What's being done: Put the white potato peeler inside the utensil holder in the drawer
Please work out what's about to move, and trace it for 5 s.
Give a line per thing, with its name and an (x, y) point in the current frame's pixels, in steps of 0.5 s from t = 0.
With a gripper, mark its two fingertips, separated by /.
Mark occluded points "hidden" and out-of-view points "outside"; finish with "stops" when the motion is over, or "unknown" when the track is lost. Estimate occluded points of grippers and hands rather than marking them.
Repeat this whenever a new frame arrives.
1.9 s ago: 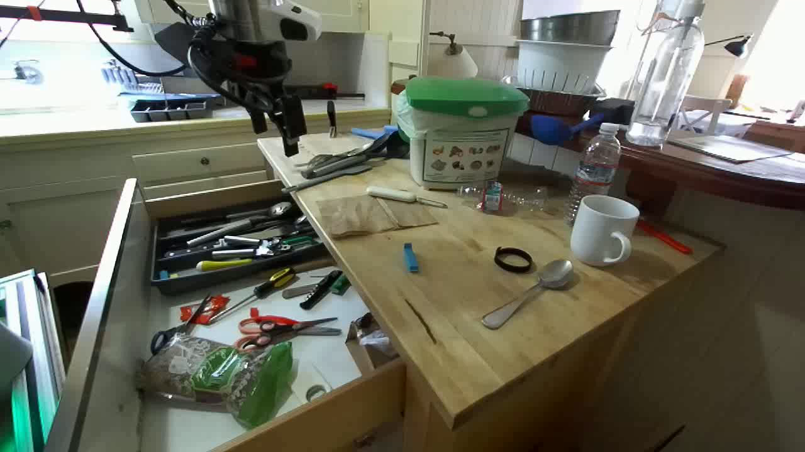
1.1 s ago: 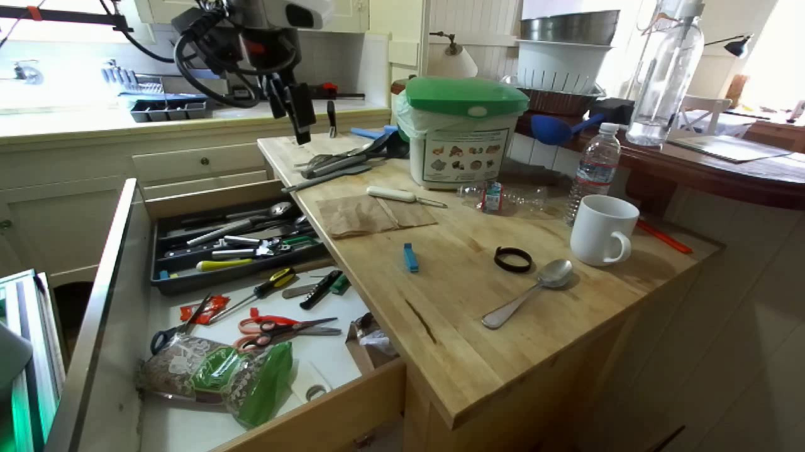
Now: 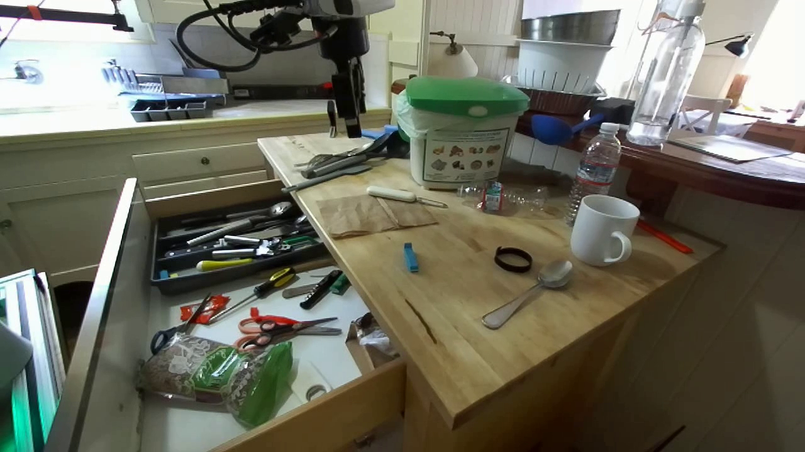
white potato peeler: (401, 197) (401, 197) (401, 197) (401, 197) (401, 197) (401, 197) (401, 197) (400, 194) (398, 188) (397, 182) (350, 161)
gripper: (356, 138)/(359, 116) (369, 169)/(382, 147) (376, 189)/(390, 170) (385, 197)/(398, 178) (394, 202)/(404, 187) (398, 201)/(407, 188) (401, 200)/(408, 190) (404, 203)/(411, 194) (407, 205)/(411, 198) (408, 199)/(412, 193) (365, 162)/(366, 156)

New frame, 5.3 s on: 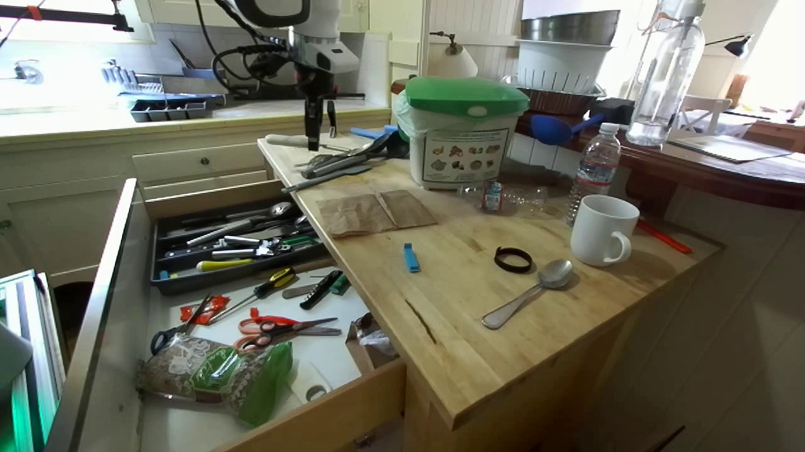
white potato peeler: (303, 143) (277, 150) (252, 157) (213, 174) (223, 188) (247, 199) (244, 202) (239, 204) (238, 208) (240, 215) (245, 217)
gripper: (316, 151)/(317, 145) (271, 159)/(271, 152) (265, 159)/(265, 153) (228, 179)/(227, 174) (233, 192)/(233, 186) (259, 204)/(258, 197) (269, 209)/(269, 203) (248, 205)/(247, 199) (245, 208)/(244, 202) (244, 221)/(244, 214) (251, 219)/(252, 210)

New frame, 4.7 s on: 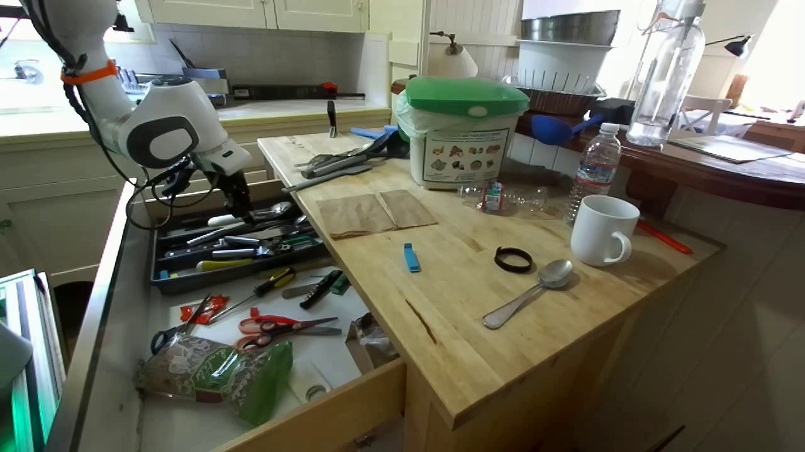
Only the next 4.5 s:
white potato peeler: (241, 217) (248, 218) (259, 227) (270, 229) (278, 233) (280, 236) (271, 236) stops
gripper: (249, 221)/(250, 213) (255, 222)/(256, 213) (267, 232)/(268, 222) (278, 231)/(280, 221) (289, 238)/(292, 228) (289, 241)/(292, 233) (281, 242)/(282, 235) (278, 242)/(276, 237) (278, 246)/(273, 237) (243, 247)/(239, 230)

